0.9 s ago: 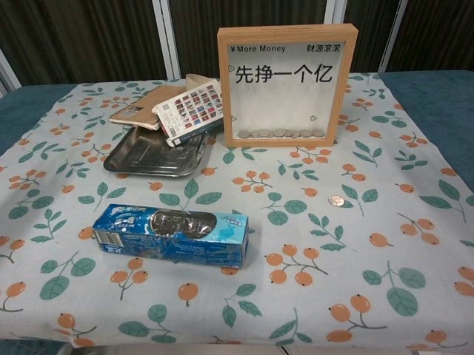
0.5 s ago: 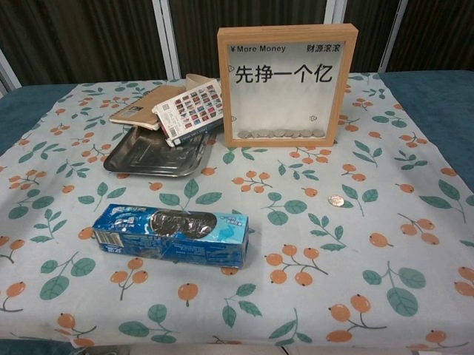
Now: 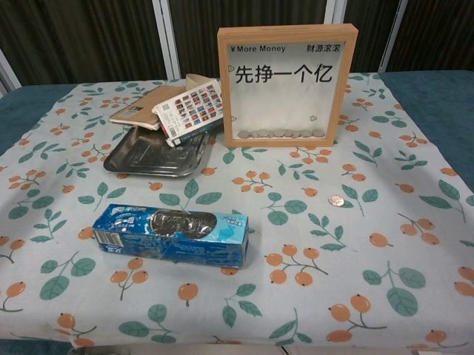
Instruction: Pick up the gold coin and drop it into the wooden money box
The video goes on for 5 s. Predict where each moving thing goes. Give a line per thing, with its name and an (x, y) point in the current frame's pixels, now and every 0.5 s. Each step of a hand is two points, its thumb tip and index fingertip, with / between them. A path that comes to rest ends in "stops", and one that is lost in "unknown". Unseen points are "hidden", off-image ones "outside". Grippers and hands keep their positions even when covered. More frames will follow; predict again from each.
right robot hand: outside (419, 186)/(377, 106) (388, 209)/(353, 136) (365, 215)/(345, 176) (354, 217)/(339, 185) (349, 213)/(336, 192) (346, 211)/(333, 199) (343, 208)/(331, 198) (341, 206)/(331, 198) (341, 207)/(335, 202) (341, 208)/(335, 202)

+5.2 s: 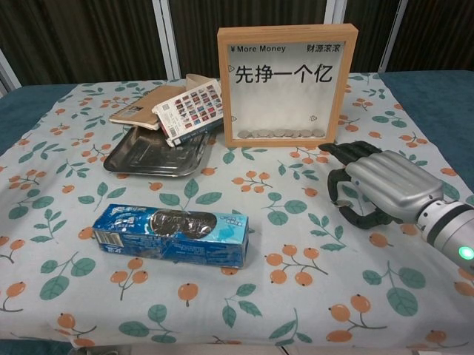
small gold coin: (341, 203) (340, 203) (338, 200) (338, 196) (337, 177) (334, 143) hidden hidden (290, 8) (292, 20) (275, 88)
right robot hand: (341, 209)/(335, 201) (340, 211)/(333, 194) (337, 205)/(333, 193) (338, 196)/(336, 191) (338, 177)/(337, 172) (336, 143)/(335, 137) outside outside (291, 8)/(292, 4) (293, 20)/(292, 15) (297, 14)/(293, 7)

